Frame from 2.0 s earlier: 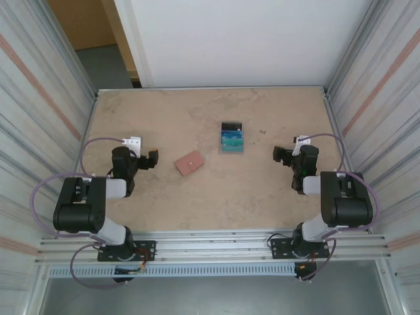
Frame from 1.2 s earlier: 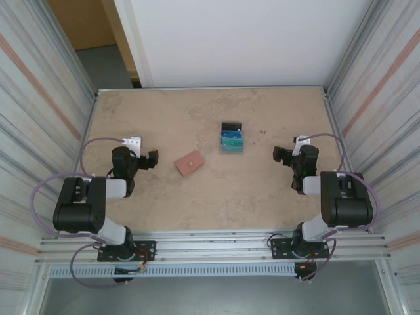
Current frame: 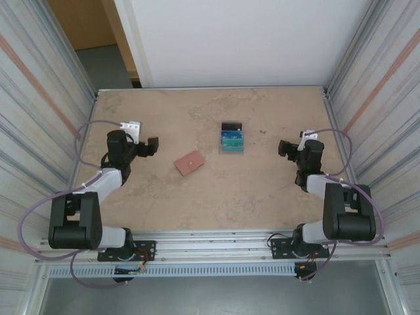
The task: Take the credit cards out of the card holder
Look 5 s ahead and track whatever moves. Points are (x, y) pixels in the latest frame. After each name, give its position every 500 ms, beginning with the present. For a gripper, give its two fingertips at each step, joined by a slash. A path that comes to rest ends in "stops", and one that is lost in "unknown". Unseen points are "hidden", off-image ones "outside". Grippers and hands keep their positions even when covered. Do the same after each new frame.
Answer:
pink card holder: (189, 163) (189, 163) (189, 163) (189, 163) (190, 161) (189, 157) (192, 154) (196, 152) (200, 150) (205, 150) (210, 150)
robot's left gripper: (133, 134)/(155, 137) (173, 142)/(190, 154) (181, 156)/(195, 170) (179, 158)/(192, 173) (179, 161)/(190, 173) (181, 158)/(190, 167) (186, 154)/(196, 162) (197, 150)/(207, 158) (199, 150)/(209, 157) (200, 151)/(211, 160) (188, 142)/(205, 151)
robot's right gripper: (286, 142)/(308, 145) (294, 134)/(317, 142) (295, 140)/(319, 148) (293, 142)/(317, 150) (295, 142)/(320, 150) (292, 141)/(315, 150) (257, 145)/(274, 154) (213, 147)/(227, 153) (208, 143)/(219, 148) (209, 143)/(212, 144) (218, 142)/(220, 143)

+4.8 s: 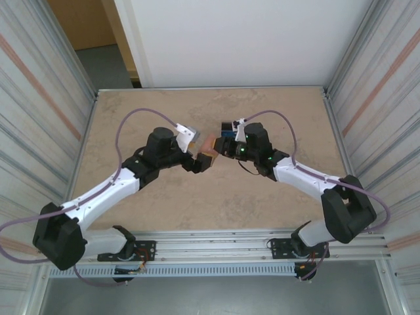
robot's left gripper: (195, 144)/(212, 156) (193, 148)/(204, 155) (205, 157)/(208, 165) (208, 164)/(209, 167) (209, 162)/(210, 164) (210, 161)/(211, 163) (205, 157)/(207, 158) stops
robot's right gripper: (213, 144)/(215, 145) (217, 146)/(219, 146) (216, 150)/(217, 149) (212, 150)/(212, 148) (211, 147)/(213, 145) (210, 146)/(213, 144) (221, 140)/(232, 139) (216, 143)/(226, 144) (207, 147)/(216, 147) (204, 150)/(212, 150) (205, 149)/(212, 149)

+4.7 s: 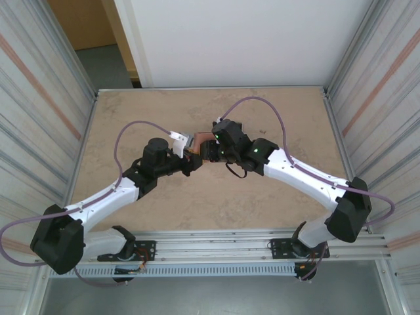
robot's right gripper: (203, 150)/(212, 150) (206, 149)/(211, 149) (208, 148)/(211, 148) (210, 147)/(211, 147) (211, 148)/(211, 148) (216, 146)/(216, 146) (219, 146)/(219, 146) (219, 147)/(227, 148) (220, 144)/(227, 144) (219, 150)/(226, 146) (218, 152)/(222, 146)

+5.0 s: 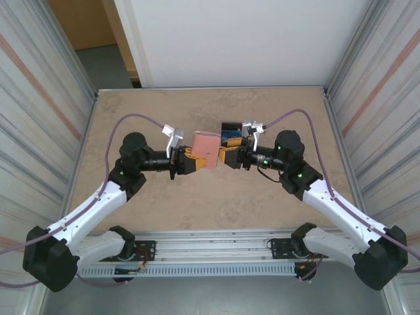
pink card holder: (205, 150) (206, 150) (207, 150) (202, 152) (208, 152) (213, 147) (215, 144) (217, 142) (217, 143) (217, 144) (218, 147)
robot's left gripper: (206, 159)/(206, 161) (206, 160)/(206, 162) (206, 160)/(206, 162) (206, 156)/(207, 160) (207, 148)/(210, 156) (212, 149)/(216, 157) (211, 149)/(218, 156) (210, 150)/(217, 155) (211, 152)/(213, 154) stops
robot's right gripper: (218, 152)/(222, 146) (220, 157)/(223, 151) (218, 157)/(220, 153) (216, 154)/(217, 153) (221, 153)/(221, 153) (226, 148)/(226, 148) (227, 147)/(228, 146) (229, 148)/(230, 147) (231, 146)/(232, 146) (230, 147)/(234, 146) (223, 158)/(235, 149)

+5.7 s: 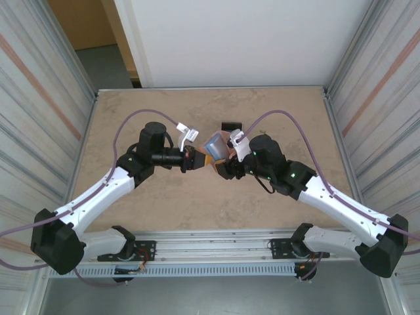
pink card holder: (217, 150) (218, 150) (221, 149) (224, 149) (224, 150) (224, 150) (226, 149) (228, 147) (230, 146) (230, 146) (227, 153)
robot's left gripper: (212, 159)/(212, 159) (212, 160)/(212, 160) (212, 160)/(212, 160) (212, 160)/(212, 161) (212, 161)/(212, 161) (212, 161)/(212, 161) (214, 160)/(214, 161) (217, 154)/(220, 158) (217, 150)/(221, 153) (220, 152)/(220, 152) (215, 156)/(216, 156)
robot's right gripper: (217, 163)/(229, 152) (219, 161)/(230, 151) (225, 156)/(235, 148) (233, 151)/(241, 145) (231, 152)/(240, 145) (231, 151)/(240, 145) (237, 147)/(239, 146) (239, 145)/(240, 145) (239, 147)/(241, 146) (239, 148)/(240, 148) (244, 150)/(249, 150)

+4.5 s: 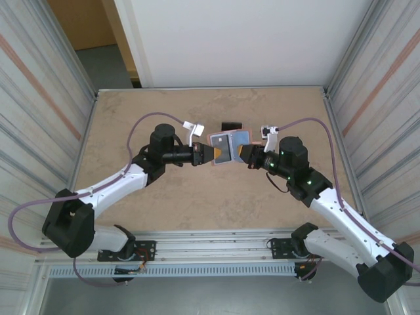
pink card holder: (230, 146) (227, 153) (224, 160) (222, 170) (222, 174) (223, 177) (224, 180) (225, 181) stops
robot's left gripper: (220, 152)/(220, 152) (215, 156)/(216, 156) (212, 164)/(213, 164) (210, 174)/(211, 173) (211, 177)/(212, 177) (212, 181)/(213, 181) (213, 183)/(214, 183) (213, 182)/(216, 182) (206, 178)/(214, 176) (206, 186)/(214, 184) (200, 178)/(211, 177)
robot's right gripper: (239, 148)/(240, 148) (243, 150)/(249, 150) (249, 154)/(257, 155) (252, 152)/(269, 155) (250, 151)/(273, 155) (250, 151)/(273, 156) (246, 154)/(269, 159) (244, 155)/(267, 159) (244, 155)/(266, 160) (241, 160)/(257, 163) (233, 163)/(243, 166)

